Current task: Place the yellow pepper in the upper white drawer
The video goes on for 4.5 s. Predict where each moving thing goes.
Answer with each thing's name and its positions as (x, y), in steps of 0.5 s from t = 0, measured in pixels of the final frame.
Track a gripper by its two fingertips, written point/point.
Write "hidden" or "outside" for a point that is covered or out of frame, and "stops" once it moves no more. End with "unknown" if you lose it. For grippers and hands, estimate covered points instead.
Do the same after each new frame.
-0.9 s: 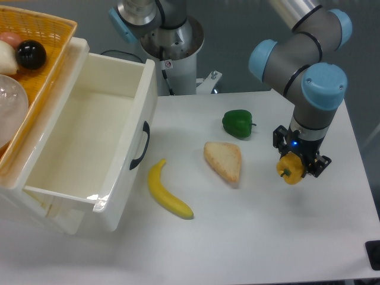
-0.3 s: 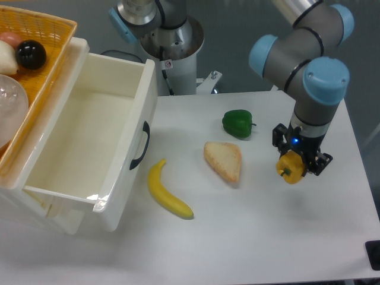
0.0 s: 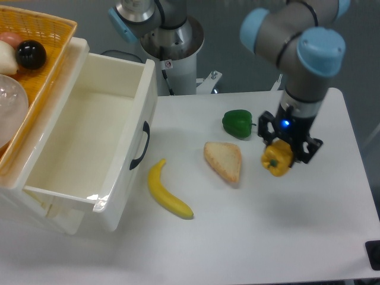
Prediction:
yellow bell pepper: (278, 158) (223, 142) (160, 115) (119, 116) (97, 119) (93, 127) (91, 132) (88, 144) (87, 147) (87, 147)
gripper: (287, 163)/(276, 157) (227, 149)/(216, 141) (164, 119)/(152, 112) (123, 125)/(113, 116) (96, 127)/(88, 118) (96, 134)/(88, 125) (97, 141)/(87, 129) (102, 147)/(84, 122) (101, 147)/(82, 122) (159, 139)/(138, 116)

